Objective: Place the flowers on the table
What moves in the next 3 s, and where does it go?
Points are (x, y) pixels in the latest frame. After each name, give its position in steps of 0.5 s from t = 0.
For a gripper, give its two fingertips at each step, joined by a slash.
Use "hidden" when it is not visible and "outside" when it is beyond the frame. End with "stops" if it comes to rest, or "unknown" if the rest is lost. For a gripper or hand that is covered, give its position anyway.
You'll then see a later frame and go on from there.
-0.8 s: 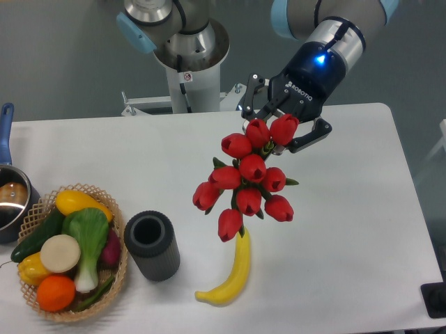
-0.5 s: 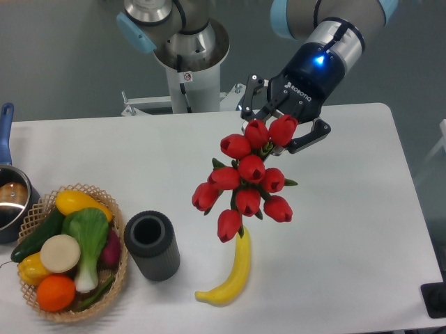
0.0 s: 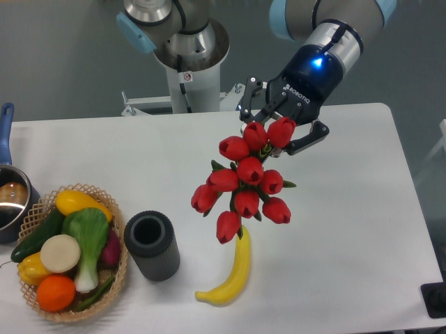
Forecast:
red tulip bouquet: (250, 176) (254, 182) (262, 186) (282, 188) (287, 191) (291, 205) (295, 210)
gripper: (260, 165)/(239, 149) (262, 170)/(240, 156) (269, 173)/(248, 164) (290, 175)/(269, 170) (290, 175)/(272, 172) (296, 194)/(279, 191) (322, 197)/(289, 194)

